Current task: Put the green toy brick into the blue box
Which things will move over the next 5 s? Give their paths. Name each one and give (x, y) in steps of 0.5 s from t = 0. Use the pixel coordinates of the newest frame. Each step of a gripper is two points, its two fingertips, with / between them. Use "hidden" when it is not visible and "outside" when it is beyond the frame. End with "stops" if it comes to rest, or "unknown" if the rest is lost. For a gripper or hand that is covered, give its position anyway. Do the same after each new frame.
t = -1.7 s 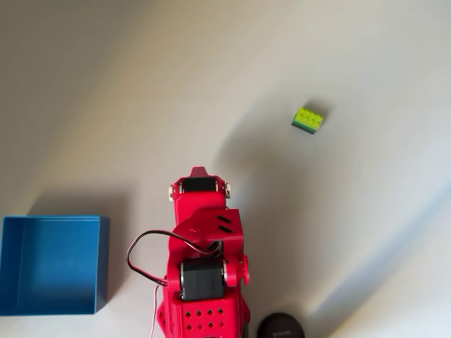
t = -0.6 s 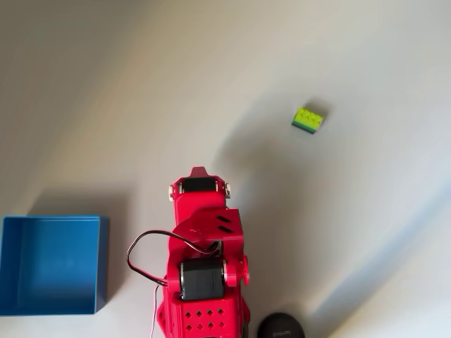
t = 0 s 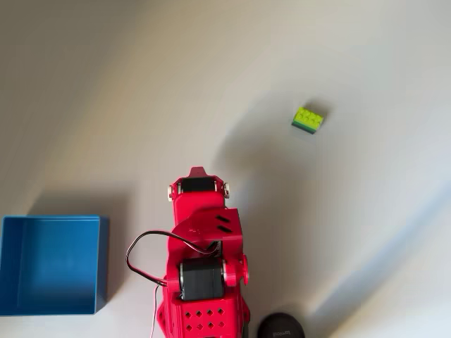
red robot gripper: (197, 168)/(197, 175) (198, 168)/(198, 175) (210, 158)/(210, 166) (229, 141)/(228, 153) (248, 124)/(246, 139) (294, 110)/(285, 133) (309, 106)/(297, 133) (316, 104)/(302, 134) (311, 113)/(303, 131) (291, 101)/(285, 119) (226, 106)/(225, 122)

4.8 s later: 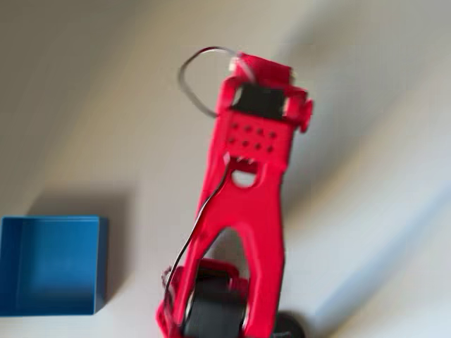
red robot gripper: (262, 83)/(258, 101) (173, 139)/(177, 154) (83, 196)/(95, 206) (26, 247)/(43, 253) (37, 257)/(55, 262) (37, 249)/(61, 256) (35, 213)/(62, 225) (107, 132)/(118, 147) (214, 94)/(214, 107) (221, 117)/(220, 126) (200, 143)/(201, 152)

